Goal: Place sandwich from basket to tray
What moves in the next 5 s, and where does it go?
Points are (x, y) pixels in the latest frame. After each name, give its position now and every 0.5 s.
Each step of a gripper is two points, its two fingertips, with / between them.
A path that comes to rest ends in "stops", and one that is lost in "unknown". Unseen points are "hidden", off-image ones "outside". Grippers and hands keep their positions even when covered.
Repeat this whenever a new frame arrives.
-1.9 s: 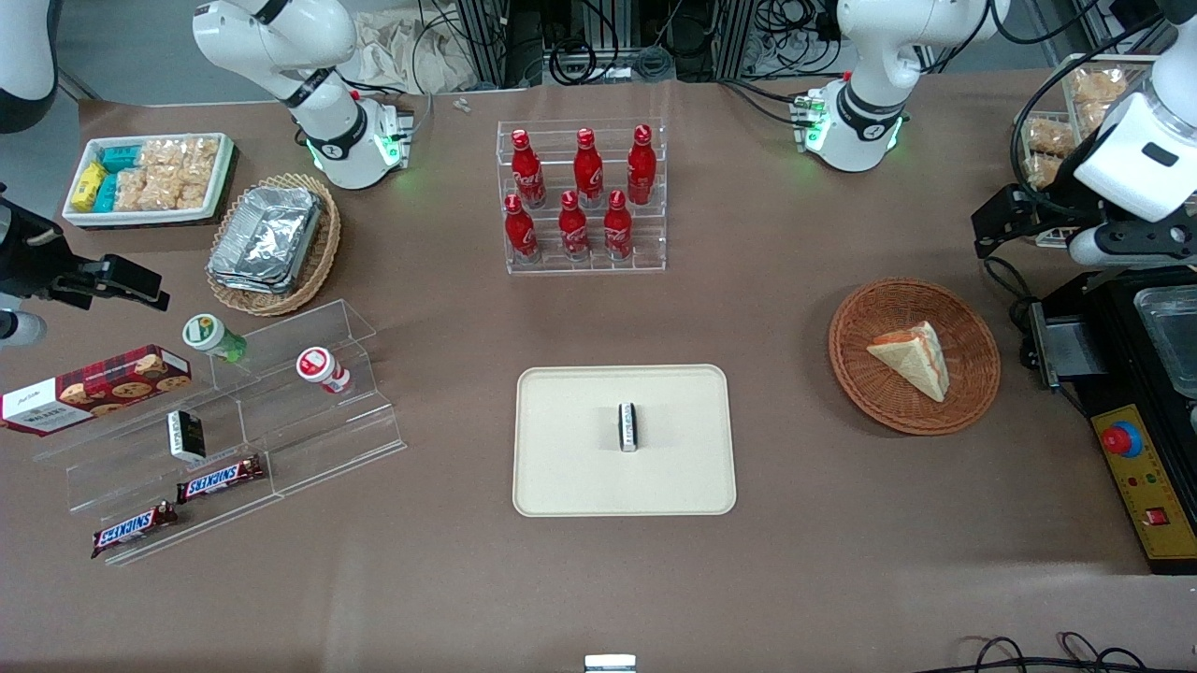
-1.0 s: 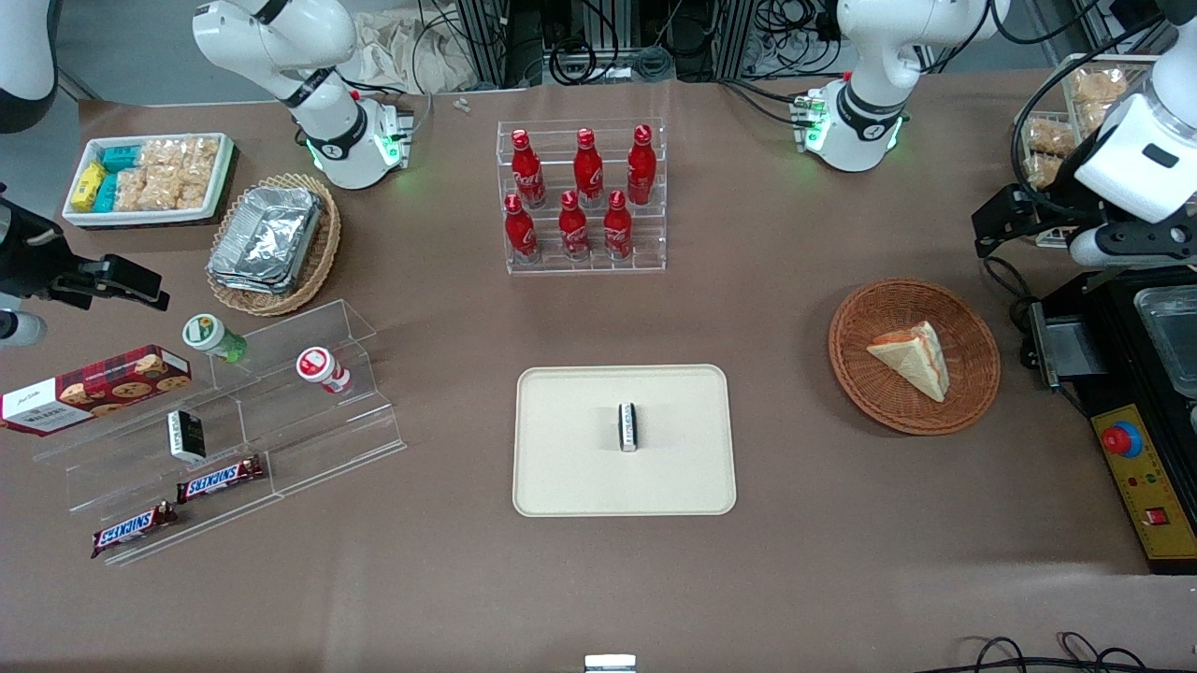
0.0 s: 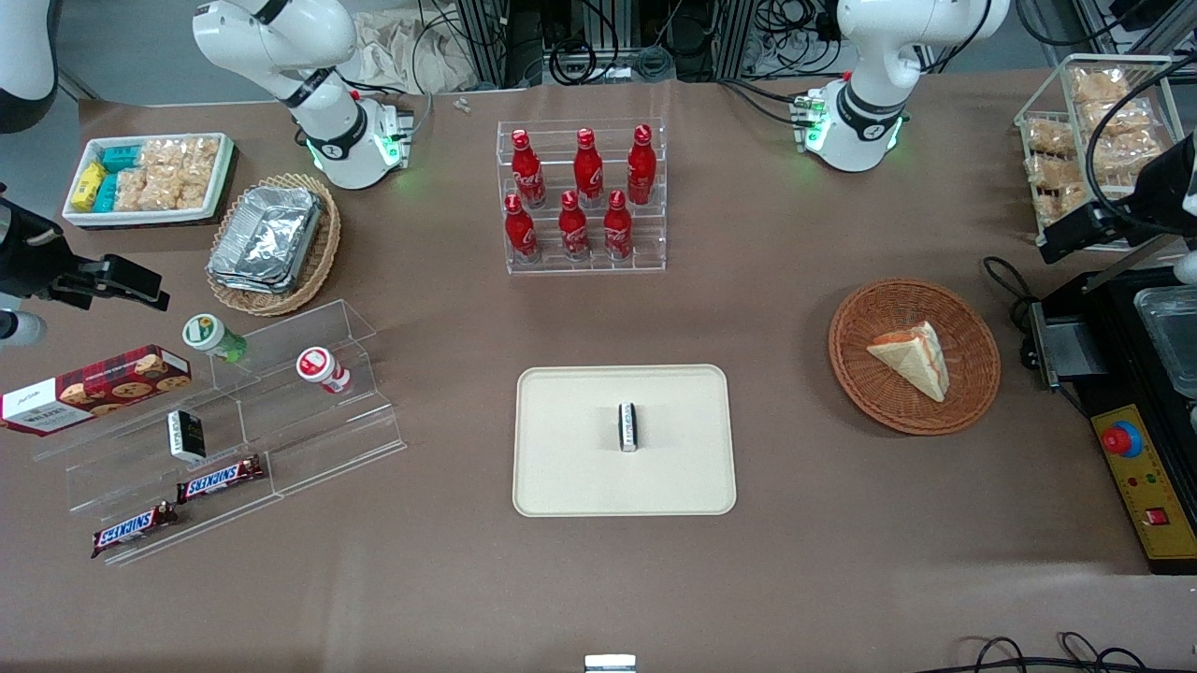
gripper: (1045, 257)/(1119, 243) (1022, 295)/(1082, 267) (990, 328)/(1039, 294) (950, 366)/(989, 329) (925, 379)/(957, 341) (910, 377)/(936, 337) (907, 376)/(932, 336) (902, 380)/(926, 341) (906, 378)/(916, 359) (905, 371)/(906, 370) (928, 355)/(928, 355)

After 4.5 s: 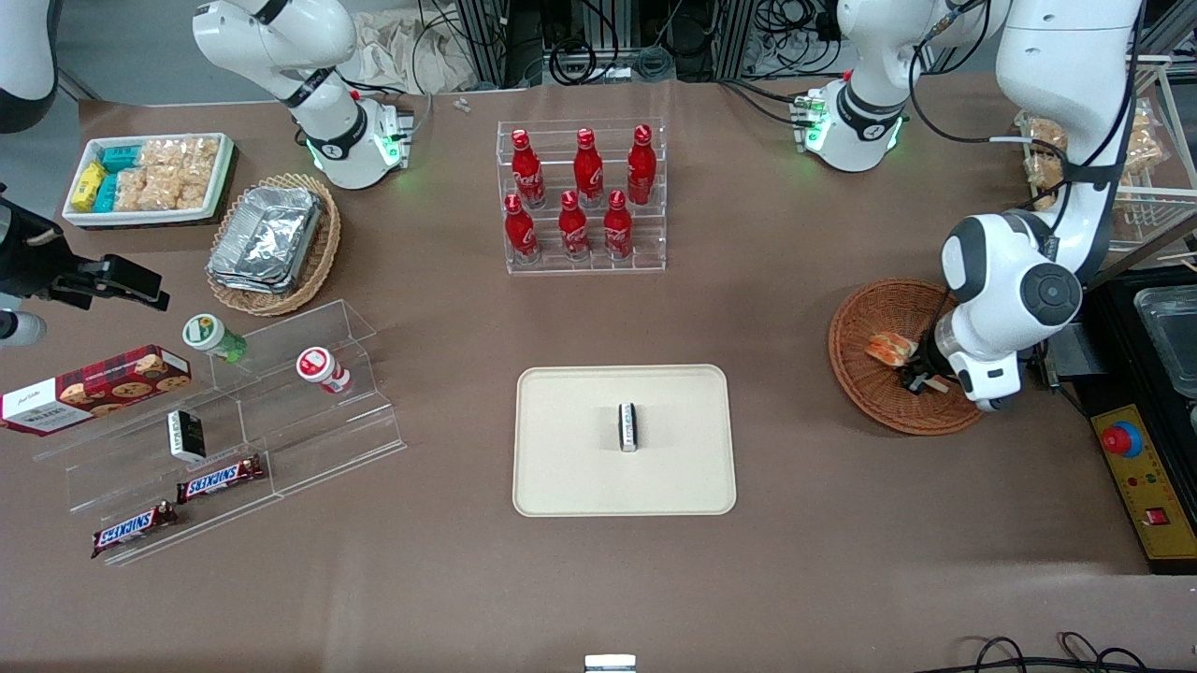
triangular sandwich: (909, 361) (913, 354) (917, 347) (869, 355) (782, 373) (736, 391) (721, 409) (706, 427) stops
gripper: (905, 371)/(906, 370) (928, 355)/(928, 355) (936, 344)/(936, 344) (832, 337)/(832, 337) (744, 351)/(744, 351) (707, 376)/(707, 376) (688, 409)/(688, 409) (679, 414)/(679, 414) (673, 424)/(676, 424) (658, 421)/(694, 425) (653, 419)/(701, 425)

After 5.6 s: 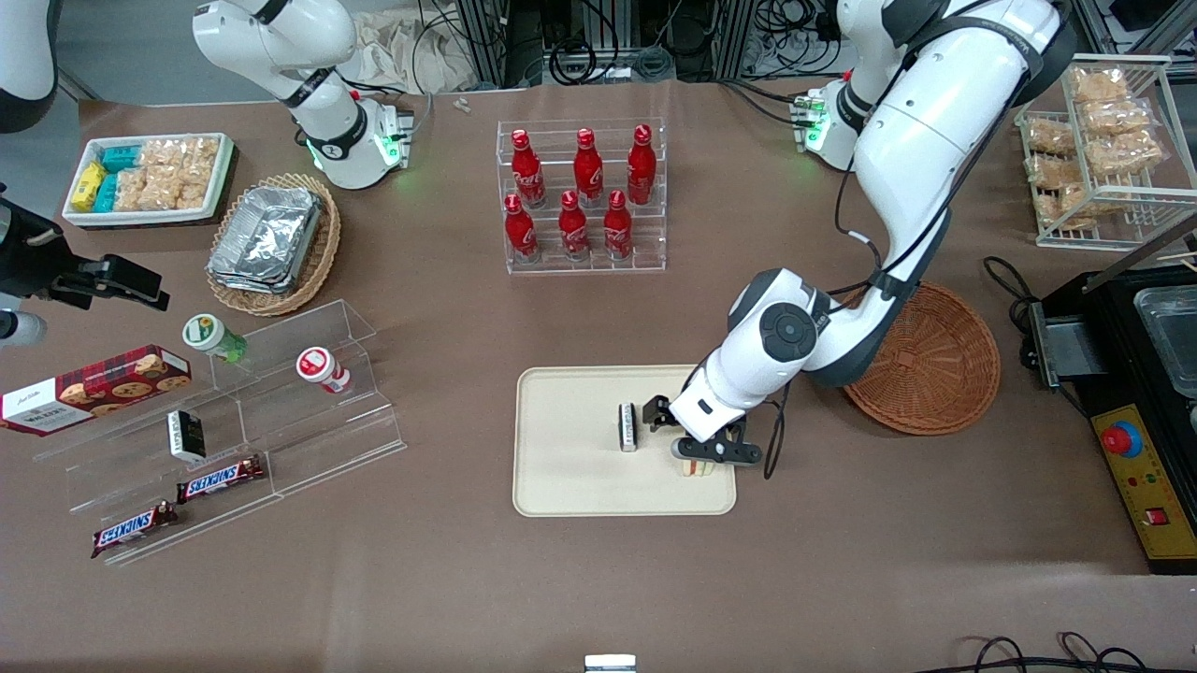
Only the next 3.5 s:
gripper: (652, 428)/(702, 433) (655, 431)/(706, 437) (715, 389)/(775, 392) (791, 334)/(858, 333) (919, 284)/(991, 281) (983, 243)/(1056, 236) (978, 294)/(1052, 285) (976, 296)/(1051, 287)

